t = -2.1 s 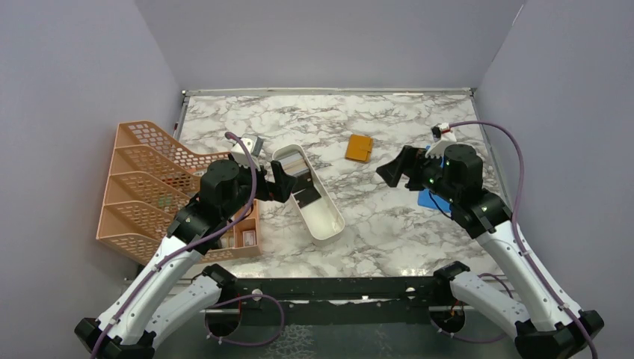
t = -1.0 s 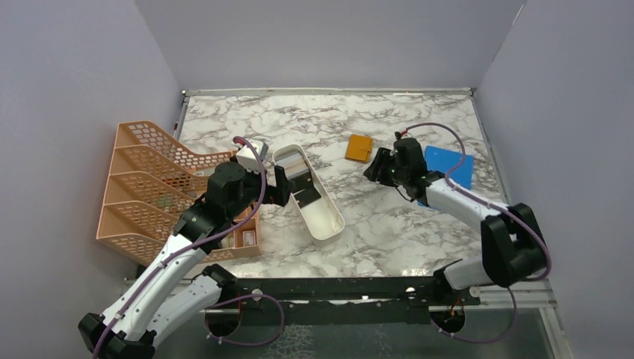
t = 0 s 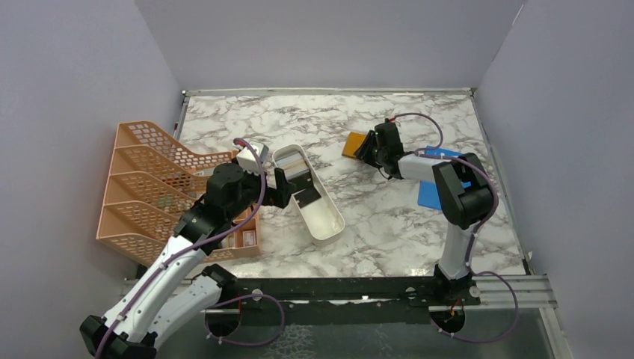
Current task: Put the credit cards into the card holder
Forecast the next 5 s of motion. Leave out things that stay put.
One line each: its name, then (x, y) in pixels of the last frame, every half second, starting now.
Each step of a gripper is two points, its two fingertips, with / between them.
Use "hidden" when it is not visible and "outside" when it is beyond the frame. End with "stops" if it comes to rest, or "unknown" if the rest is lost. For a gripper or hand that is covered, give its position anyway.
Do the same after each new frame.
orange card holder: (356, 146) (356, 142) (346, 151) (345, 157) (347, 162) (347, 169) (346, 176) (347, 183) (349, 188) (350, 183) (353, 183)
robot's left gripper: (268, 177)/(294, 185) (270, 174)/(295, 182) (298, 150)/(313, 169) (336, 167)/(338, 189) (353, 177)/(353, 181) (345, 172)/(345, 172) (339, 166)/(339, 166) (339, 172)/(339, 172) (342, 174)/(342, 174) (343, 169)/(343, 169) (343, 168)/(343, 168)
robot's right gripper: (356, 153)/(365, 158) (363, 151)/(364, 152) (359, 160)/(359, 160) (359, 167)/(359, 168) (360, 174)/(361, 174) (364, 175)/(371, 174) (369, 175)/(376, 164) (361, 182)/(367, 167) (355, 187)/(361, 170) (354, 180)/(358, 171) (361, 170)/(361, 170)

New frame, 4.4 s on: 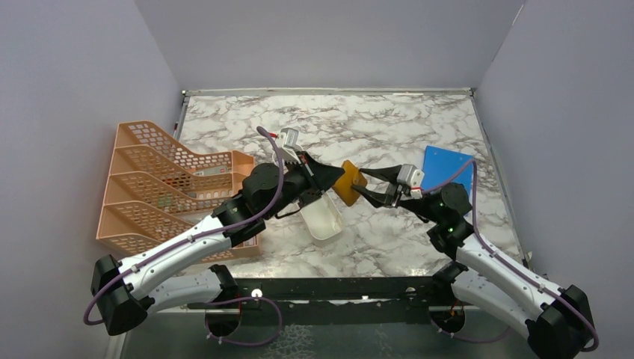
orange card holder: (350, 182) (353, 183) (355, 183) (352, 181) (352, 182) (354, 178) (354, 178) (348, 192) (347, 200) stops
robot's left gripper: (343, 170)/(343, 170) (343, 168)/(343, 168) (345, 178)/(345, 178) (336, 171)/(336, 171) (343, 176)/(343, 176) (346, 180)/(346, 180) (350, 179)/(350, 179) (352, 172)/(352, 172) (353, 169)/(357, 172) (317, 156)/(336, 166) (313, 163)/(332, 174)
robot's right gripper: (353, 183)/(359, 169) (360, 171)/(360, 171) (366, 164)/(366, 163) (354, 195)/(361, 178) (353, 190)/(360, 175) (359, 178)/(359, 178) (366, 166)/(367, 166) (373, 159)/(373, 159) (374, 166)/(382, 162) (365, 189)/(376, 189) (357, 194)/(375, 196)

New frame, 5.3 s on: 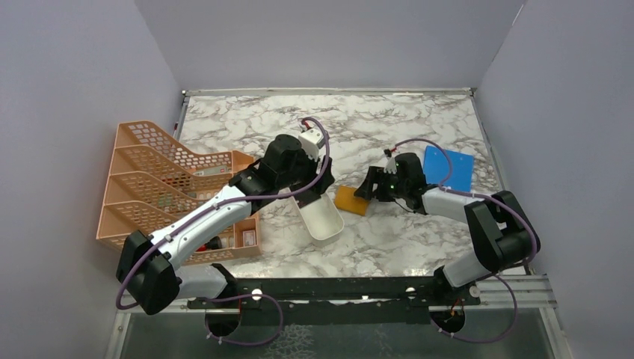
orange card holder: (352, 200) (349, 200) (350, 184) (352, 173) (351, 174) (347, 165) (345, 168) (346, 176) stops
robot's left gripper: (318, 169)/(334, 179) (325, 158)/(336, 173) (337, 176)/(338, 199) (346, 173)/(344, 193) (350, 172)/(350, 179) (346, 166)/(346, 166) (344, 169)/(345, 170) (351, 179)/(352, 179) stops
robot's right gripper: (355, 193)/(370, 194) (359, 195)/(362, 195) (367, 179)/(368, 179) (370, 170)/(370, 171) (367, 174)/(367, 175) (376, 162)/(383, 162) (361, 170)/(369, 164) (350, 181)/(359, 172) (353, 184)/(363, 172) (353, 185)/(363, 173) (358, 174)/(358, 174)

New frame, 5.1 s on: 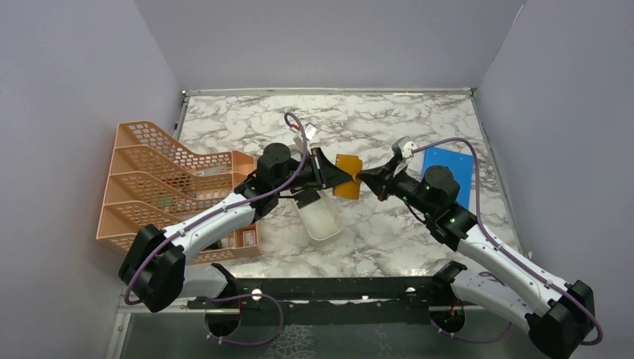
orange card holder: (348, 177) (347, 178) (345, 176) (342, 176) (342, 184) (341, 188) (341, 190) (343, 191) (343, 192) (340, 178) (339, 171)
robot's left gripper: (352, 177)/(352, 177) (355, 182)/(355, 182) (348, 177)/(348, 177) (344, 177)/(344, 178) (343, 184)/(344, 185) (344, 189)/(344, 189) (344, 189)/(344, 190) (343, 186)/(344, 189) (342, 186)/(342, 186) (339, 171)/(339, 171) (337, 165)/(337, 165)
robot's right gripper: (360, 171)/(360, 171) (359, 175)/(370, 171) (360, 173)/(376, 173) (361, 171)/(374, 170) (355, 168)/(363, 165) (348, 171)/(357, 166) (350, 171)/(350, 171) (350, 173)/(350, 173) (349, 174)/(350, 173) (354, 168)/(361, 167) (347, 171)/(354, 170)

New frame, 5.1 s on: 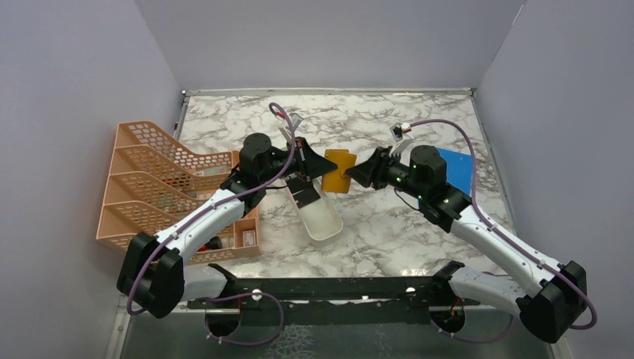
orange card holder: (339, 171) (336, 172) (335, 173) (334, 172) (340, 178) (347, 188) (354, 193) (362, 195) (374, 195) (386, 192) (385, 193)
robot's left gripper: (337, 165)/(337, 165) (336, 165)/(336, 165) (335, 166)/(335, 166) (334, 165)/(334, 165) (338, 162)/(343, 162) (329, 164)/(337, 164) (332, 181)/(339, 182) (336, 185)/(344, 187) (348, 201)/(356, 203) (352, 198)/(360, 200) (365, 184)/(374, 187)
robot's right gripper: (346, 171)/(353, 170) (339, 172)/(347, 171) (338, 174)/(345, 173) (345, 173)/(346, 173) (356, 179)/(357, 179) (371, 188)/(371, 188) (363, 184)/(363, 184) (372, 184)/(373, 184) (391, 194)/(392, 194) (406, 194)/(407, 195) (403, 196)/(404, 197)

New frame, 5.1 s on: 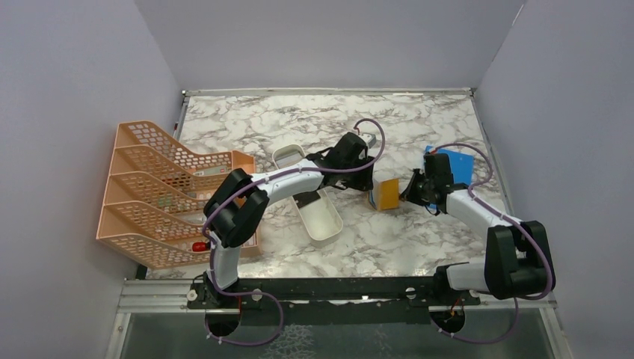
orange card holder: (384, 193) (382, 193) (381, 195) (381, 198) (381, 200) (377, 200) (372, 200) (375, 202) stops
robot's left gripper: (363, 184)/(371, 187) (366, 187)/(366, 187) (366, 192)/(366, 192) (369, 188)/(369, 188) (370, 191)/(370, 191) (365, 191)/(365, 191) (361, 191)/(361, 191) (361, 191)/(361, 191) (362, 194)/(362, 194) (360, 200)/(361, 200) (358, 201)/(361, 201)
robot's right gripper: (403, 196)/(404, 197) (403, 199)/(404, 199) (397, 178)/(410, 183) (381, 187)/(392, 193) (382, 201)/(392, 207) (383, 195)/(391, 200) (380, 197)/(388, 202) (377, 200)/(383, 204) (371, 195)/(377, 200) (370, 198)/(371, 199) (371, 202)/(375, 206)

